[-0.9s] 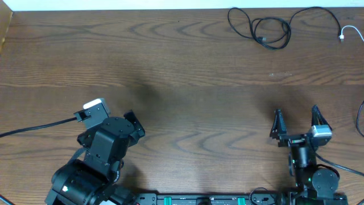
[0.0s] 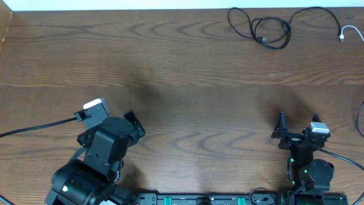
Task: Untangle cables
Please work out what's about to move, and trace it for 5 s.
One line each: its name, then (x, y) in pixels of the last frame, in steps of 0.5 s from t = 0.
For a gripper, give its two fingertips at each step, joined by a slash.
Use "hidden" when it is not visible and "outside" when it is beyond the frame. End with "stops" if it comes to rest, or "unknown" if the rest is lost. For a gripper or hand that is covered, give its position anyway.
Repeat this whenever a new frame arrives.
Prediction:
left gripper: (101, 104)/(131, 110) (101, 104)/(131, 110) (101, 104)/(131, 110) (101, 104)/(131, 110) (87, 119)/(117, 115) (72, 135)/(102, 120) (79, 126)/(109, 113) (88, 117)/(119, 109) (98, 115)/(129, 110) (105, 114)/(136, 113) (105, 114)/(136, 113)

